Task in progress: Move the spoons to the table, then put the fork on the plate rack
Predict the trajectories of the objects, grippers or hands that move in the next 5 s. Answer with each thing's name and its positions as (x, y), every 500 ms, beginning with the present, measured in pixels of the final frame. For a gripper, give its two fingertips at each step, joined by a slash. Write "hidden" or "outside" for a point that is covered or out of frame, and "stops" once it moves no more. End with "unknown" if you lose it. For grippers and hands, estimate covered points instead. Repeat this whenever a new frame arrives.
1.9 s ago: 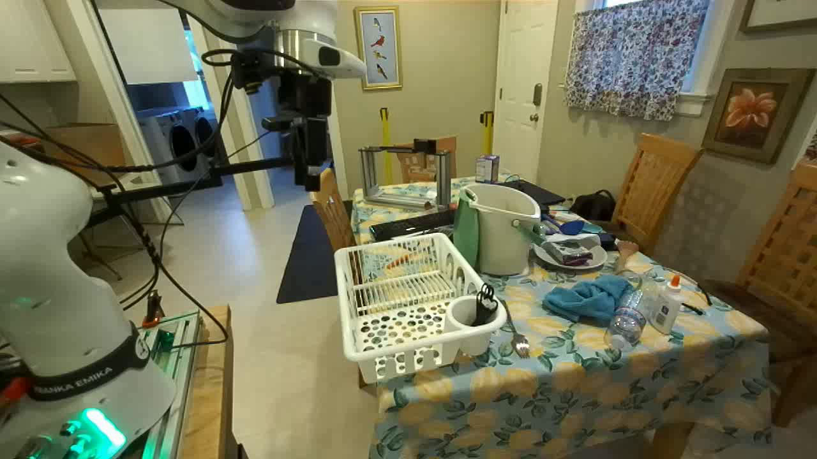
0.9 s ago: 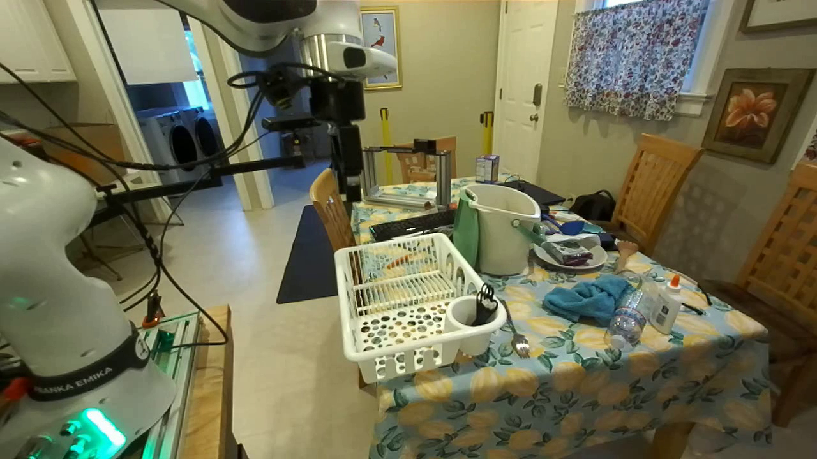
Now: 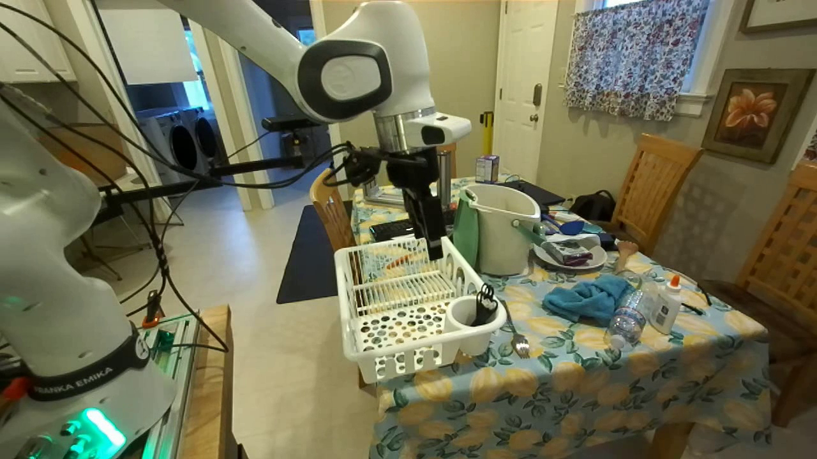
gripper: (438, 257)/(423, 238) (443, 259)/(429, 240) (445, 259)/(429, 239) (483, 240)/(458, 225) (491, 251)/(465, 231) (492, 272)/(468, 250) (497, 283)/(476, 261) (497, 286)/(477, 264) (491, 294)/(480, 270) (492, 301)/(489, 278) (496, 303)/(495, 289)

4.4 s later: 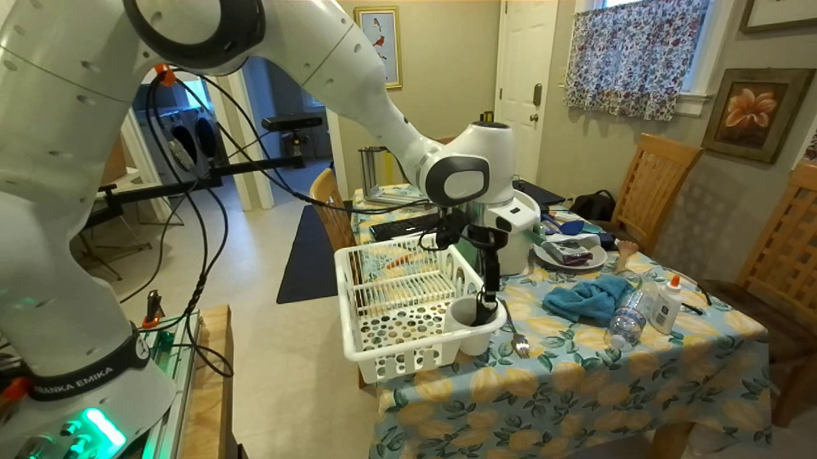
black measuring spoons: (484, 309) (482, 308) (481, 308) (480, 307) (480, 307) (480, 307) (481, 307) (482, 304) (485, 295) (492, 282) (506, 271)
gripper: (491, 300)/(487, 276) (495, 303)/(494, 287) (499, 295)/(499, 292) (502, 291)/(502, 287) (494, 289)/(493, 273) (482, 294)/(483, 274) (484, 295)/(484, 285) (486, 291)/(486, 288) (490, 275)/(489, 273) (494, 259)/(493, 256) (506, 235)/(506, 232)

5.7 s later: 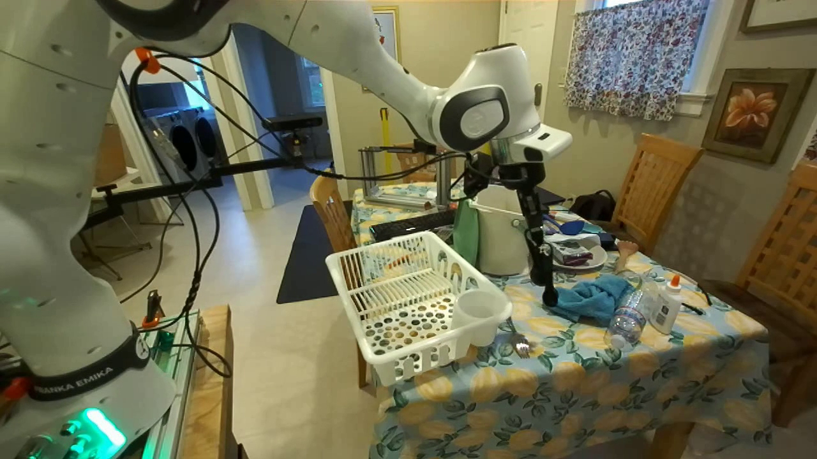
black measuring spoons: (541, 268) (534, 286) (526, 305) (520, 323) stops
gripper: (538, 238)/(538, 235) (552, 255)/(550, 252) (560, 259)/(554, 246) (550, 261)/(540, 237) (516, 281)/(504, 256) (491, 307)/(474, 282) (473, 323)/(456, 297) (463, 341)/(447, 312) (458, 340)/(448, 322) (454, 333)/(450, 325) (456, 327)/(452, 320)

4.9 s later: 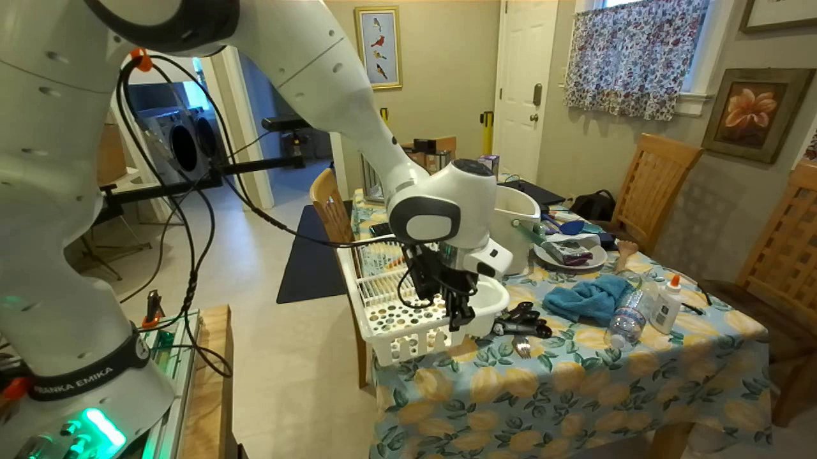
white plastic plate rack: (416, 293) (415, 286) (414, 279) (412, 273) stops
gripper: (454, 330)/(451, 322) (458, 316)/(454, 309) (449, 305)/(446, 298) (449, 300)/(442, 287) (485, 292)/(469, 271) (513, 302)/(494, 281) (527, 318)/(507, 296) (533, 325)/(513, 302) (533, 331)/(512, 308) (529, 335)/(514, 319) (526, 332)/(521, 326)

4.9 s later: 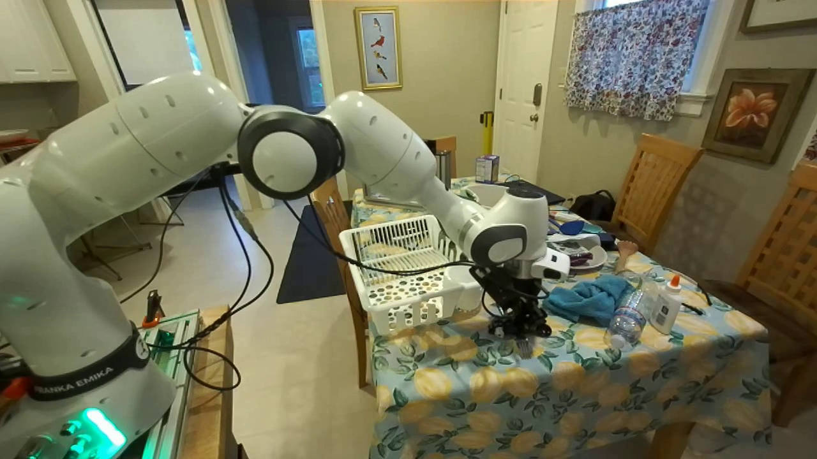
black measuring spoons: (521, 323) (520, 321) (523, 316) (533, 308) (536, 312) (538, 317) stops
gripper: (526, 332)/(520, 326) (528, 330)/(524, 326) (535, 324)/(534, 323) (549, 305)/(548, 303) (561, 290)/(560, 288) (566, 296)/(560, 284) (563, 289)/(545, 266) (558, 297)/(528, 276) (542, 305)/(508, 290) (544, 300)/(508, 289) (538, 309)/(500, 303)

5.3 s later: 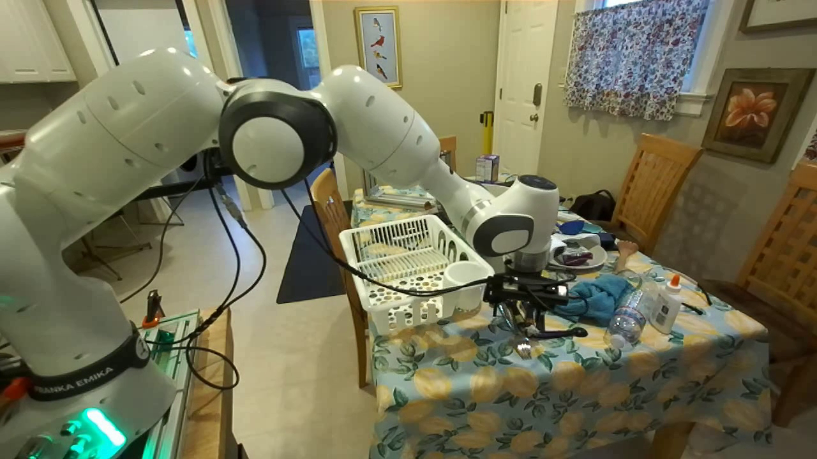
silver fork: (513, 329) (513, 329) (513, 329) (514, 329) (515, 329) (517, 329) (520, 323) (522, 303) (518, 277) (509, 261) (503, 255)
gripper: (535, 320)/(497, 315) (537, 330)/(498, 326) (535, 335)/(497, 331) (527, 345)/(504, 342) (526, 345)/(507, 342) (524, 344)/(510, 343) (528, 338)/(513, 336) (532, 314)/(517, 314) (529, 291)/(514, 292) (520, 273)/(505, 276) (510, 260)/(495, 264)

